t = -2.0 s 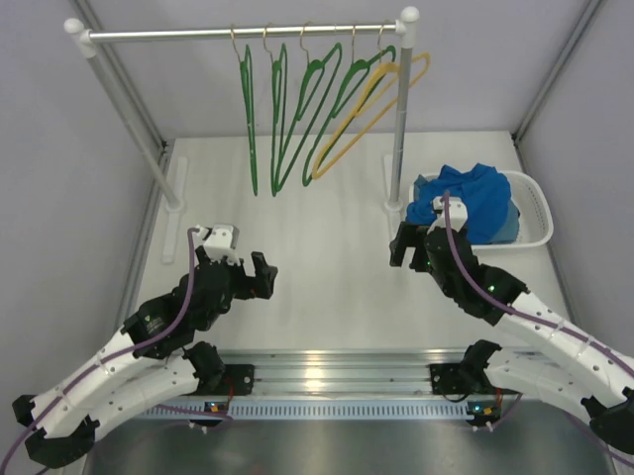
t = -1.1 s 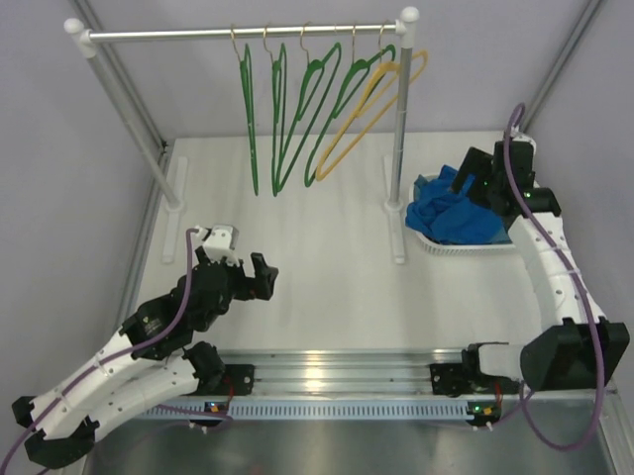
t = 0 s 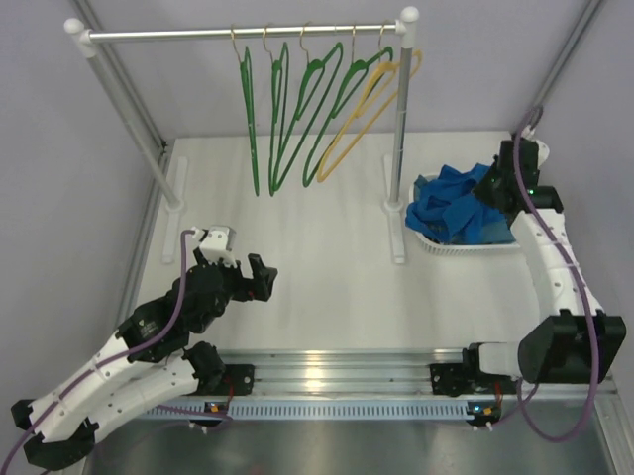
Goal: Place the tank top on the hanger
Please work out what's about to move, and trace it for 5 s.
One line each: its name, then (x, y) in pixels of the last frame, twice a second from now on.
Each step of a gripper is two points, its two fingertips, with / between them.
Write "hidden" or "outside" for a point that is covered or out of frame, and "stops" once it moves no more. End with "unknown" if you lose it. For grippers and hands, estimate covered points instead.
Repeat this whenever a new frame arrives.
blue tank top: (458, 202) (451, 184) (370, 243) (357, 260) (356, 272) (353, 275) (353, 275) (353, 275) (356, 279) (359, 284) (357, 263)
robot's left gripper: (240, 265)/(275, 270) (239, 264)/(273, 269) (245, 267)/(277, 271) (255, 271)/(286, 274) (291, 269)/(316, 275) (316, 259)/(335, 266) (324, 265)/(344, 276) (337, 269)/(337, 270) (339, 269)/(339, 269) (333, 253)/(333, 253) (305, 222)/(305, 222)
robot's right gripper: (479, 192)/(479, 192) (472, 115)/(472, 115) (369, 172)/(370, 172) (358, 245)/(359, 245) (365, 229)/(369, 229) (376, 242)/(393, 243) (367, 301)/(386, 303) (371, 298)/(373, 298) (385, 296)/(386, 296) (396, 269)/(397, 269) (400, 207)/(401, 207)

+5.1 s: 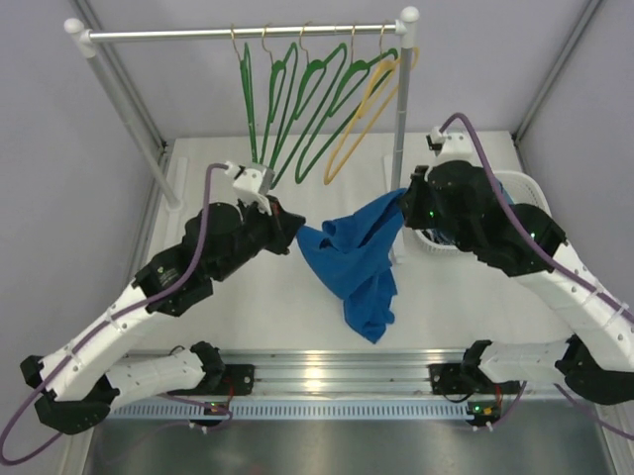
blue tank top: (357, 259) (335, 237) (336, 283) (331, 289) stops
robot's left gripper: (303, 218)/(303, 218) (266, 176)/(266, 176) (294, 290)/(294, 290) (290, 298)/(300, 295) (275, 276)/(288, 275) (222, 207)/(241, 208) (223, 117)/(258, 109) (222, 95)/(251, 89) (239, 106)/(259, 104) (242, 109)/(253, 108) (242, 112)/(245, 112)
robot's right gripper: (400, 201)/(401, 201) (413, 140)/(414, 140) (396, 289)/(397, 289) (375, 303)/(380, 302) (370, 298)/(392, 295) (379, 294)/(403, 293) (385, 295)/(408, 294) (389, 294)/(412, 293) (391, 296)/(414, 294) (393, 298)/(416, 297) (394, 300)/(417, 299)

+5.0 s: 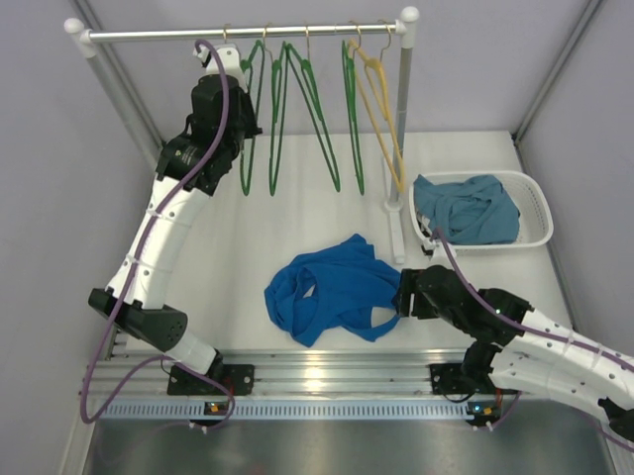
green hanger: (247, 111) (243, 110) (237, 115) (235, 156) (254, 233) (285, 277) (301, 296) (309, 305) (315, 310) (325, 306) (336, 298)
robot's left gripper: (243, 112)/(245, 112) (240, 108)/(240, 108) (232, 112)/(232, 112) (226, 154)/(226, 154) (242, 235)/(242, 235) (283, 287)/(283, 287) (293, 298)/(293, 299) (300, 304)/(300, 304) (306, 311)/(306, 311) (313, 308)/(313, 309) (327, 296)/(327, 296)
robot's right gripper: (394, 300)/(417, 299) (393, 301)/(417, 299) (391, 299)/(415, 297) (391, 300)/(415, 298) (391, 307)/(414, 305) (386, 314)/(404, 312) (387, 316)/(402, 315) (385, 318)/(396, 318) (394, 322)/(395, 322) (395, 307)/(395, 307) (399, 279)/(399, 279)

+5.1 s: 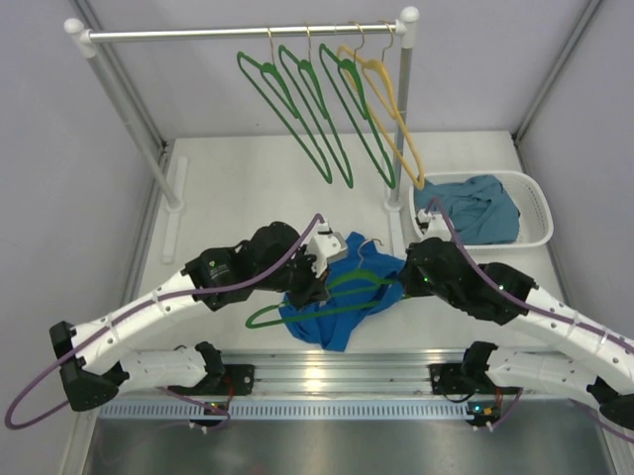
green hanger: (339, 296) (346, 294) (353, 293) (357, 298) (362, 301) (364, 302) (368, 303) (372, 308) stops
robot's left gripper: (328, 295)/(328, 295) (334, 296)/(334, 296) (344, 295)/(344, 295) (351, 299)/(351, 299) (354, 299)/(354, 299) (355, 303)/(356, 303) (358, 297)/(363, 304) (347, 272)/(359, 283) (339, 292)/(352, 299) (344, 326)/(353, 331) (346, 337)/(355, 342)
robot's right gripper: (399, 276)/(399, 276) (405, 264)/(405, 264) (402, 269)/(414, 267) (373, 272)/(393, 263) (357, 271)/(374, 264) (365, 267)/(371, 266) (374, 269)/(374, 269) (379, 275)/(380, 274) (382, 278)/(383, 278) stops

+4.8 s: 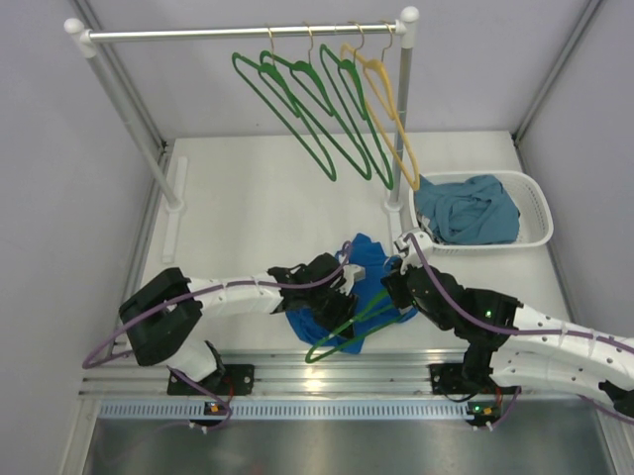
blue tank top: (348, 294) (351, 296) (352, 296) (353, 296) (354, 295) (358, 293) stops
green hanger: (374, 312) (374, 312) (375, 313) (376, 313) (385, 308) (400, 300) (412, 289) (417, 285) (416, 284) (411, 279) (405, 270)
robot's left gripper: (344, 333)/(353, 338) (354, 340)/(359, 343) (361, 338)/(366, 340) (364, 340)/(367, 342) (356, 332)/(356, 332) (339, 308)/(339, 308) (329, 306)/(329, 306) (324, 313)/(324, 313) (329, 308)/(329, 308) (340, 287)/(340, 287) (345, 286)/(345, 286)
robot's right gripper: (383, 278)/(384, 278) (383, 278)/(384, 278) (385, 279)/(385, 279) (385, 279)/(386, 279) (395, 275)/(396, 275) (415, 267)/(415, 267) (433, 256)/(433, 256) (437, 251)/(438, 251) (435, 251)/(436, 251) (430, 246)/(430, 246) (428, 238)/(429, 238)

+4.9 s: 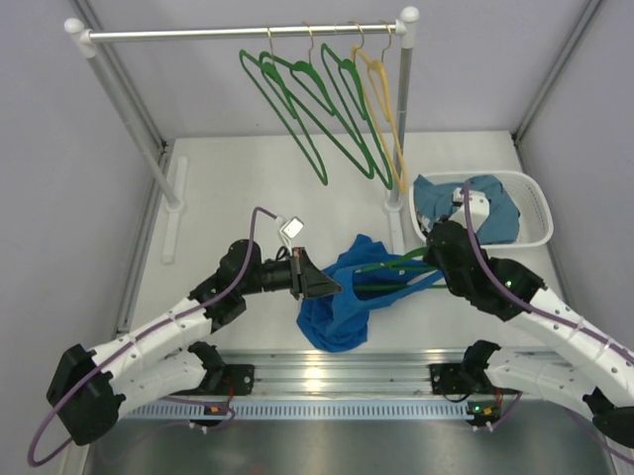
green hanger: (408, 269) (394, 273) (382, 275) (377, 275) (374, 280) (373, 282) (369, 291) (362, 284) (359, 279) (357, 277) (353, 272)
robot's left gripper: (342, 287)/(342, 287) (353, 280)/(353, 281) (353, 280)/(356, 281) (328, 260)/(342, 272) (328, 270)/(343, 286) (339, 283)/(348, 294) (346, 305)/(347, 306) (333, 302)/(334, 304) (330, 301)/(331, 303) (325, 303)/(326, 305) (322, 299)/(323, 300)
robot's right gripper: (430, 237)/(431, 237) (410, 244)/(410, 244) (400, 236)/(400, 236) (394, 239)/(395, 239) (388, 242)/(389, 242) (386, 244)/(386, 244) (382, 244)/(400, 241) (402, 269)/(419, 265) (395, 277)/(412, 271) (400, 266)/(400, 266) (391, 267)/(401, 262)

